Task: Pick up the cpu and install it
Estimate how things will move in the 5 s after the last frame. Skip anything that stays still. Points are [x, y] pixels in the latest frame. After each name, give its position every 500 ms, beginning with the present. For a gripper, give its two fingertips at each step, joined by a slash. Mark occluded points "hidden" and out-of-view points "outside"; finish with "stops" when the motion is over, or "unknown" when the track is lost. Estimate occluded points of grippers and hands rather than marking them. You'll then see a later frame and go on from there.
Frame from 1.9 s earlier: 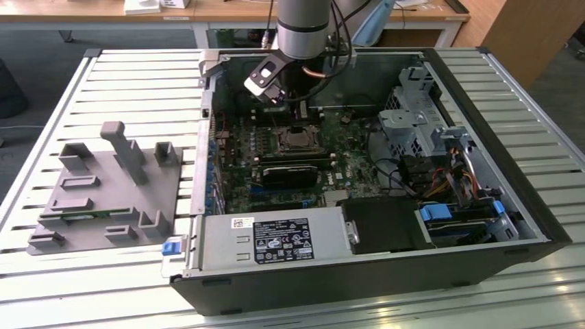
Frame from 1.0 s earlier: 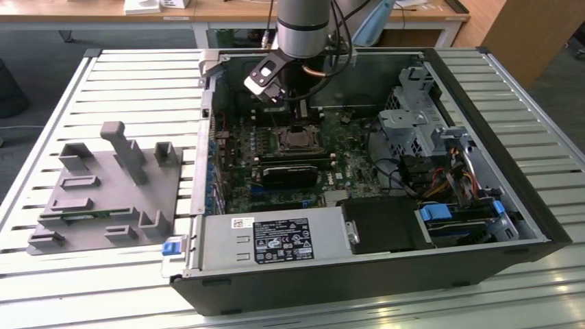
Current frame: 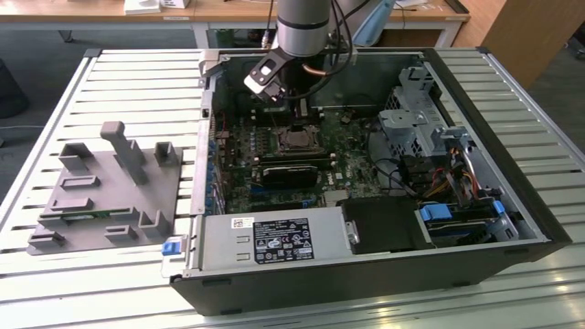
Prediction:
gripper: [297, 141]/[297, 141] [297, 141]/[297, 141] [297, 141]/[297, 141] [297, 140]/[297, 140] [297, 140]/[297, 140] [297, 138]/[297, 138] [297, 137]/[297, 137] [298, 132]/[297, 132] stops

